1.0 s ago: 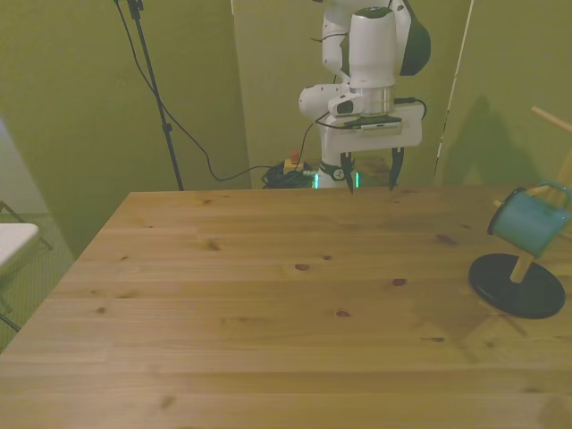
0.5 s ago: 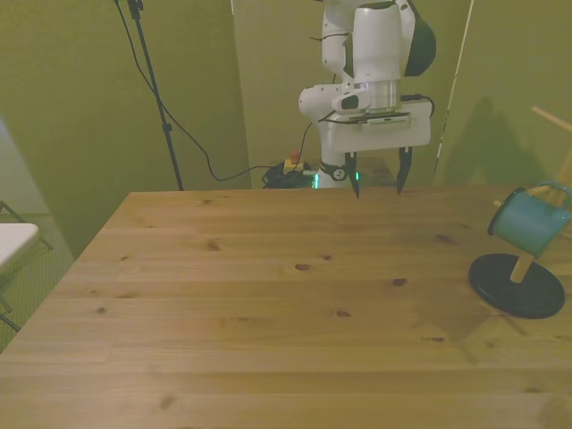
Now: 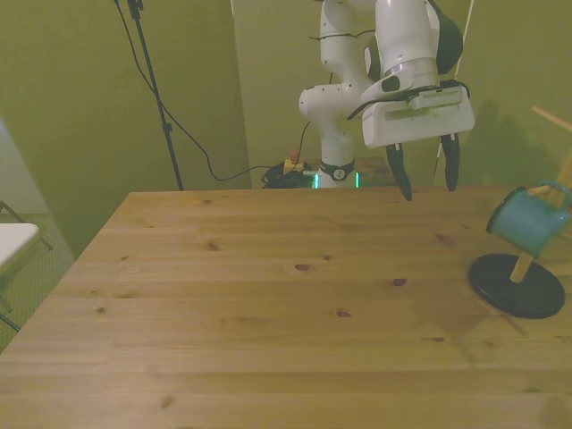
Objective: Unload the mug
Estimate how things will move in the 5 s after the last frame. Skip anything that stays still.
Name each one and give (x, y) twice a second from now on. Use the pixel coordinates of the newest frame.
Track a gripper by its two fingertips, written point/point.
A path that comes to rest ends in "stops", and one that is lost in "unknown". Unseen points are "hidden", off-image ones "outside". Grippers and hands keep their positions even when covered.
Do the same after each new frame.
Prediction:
blue enamel mug: (529, 221) (529, 221) (529, 221) (529, 221) (529, 221) (530, 221) (526, 217) (530, 210) (531, 205) (513, 202) (425, 221)
gripper: (404, 196)/(444, 188) (423, 207)/(462, 195) (463, 228)/(499, 212) (480, 237)/(514, 220) (493, 246)/(526, 227) (503, 243)/(522, 231) (512, 236)/(518, 232) (514, 226)/(514, 226) (516, 218)/(516, 218) (498, 214)/(498, 214) (425, 227)/(425, 227)

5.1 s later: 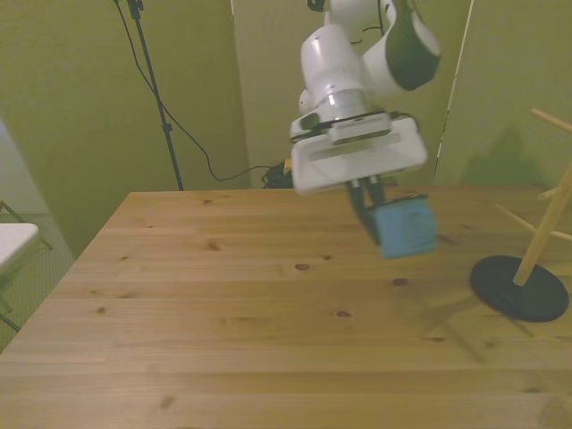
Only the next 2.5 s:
blue enamel mug: (404, 226) (318, 223) (324, 238) (325, 264) (322, 267) (319, 269)
gripper: (383, 239)/(383, 239) (297, 214)/(297, 214) (308, 242)/(308, 242) (303, 274)/(303, 274) (301, 274)/(301, 274) (289, 257)/(302, 257)

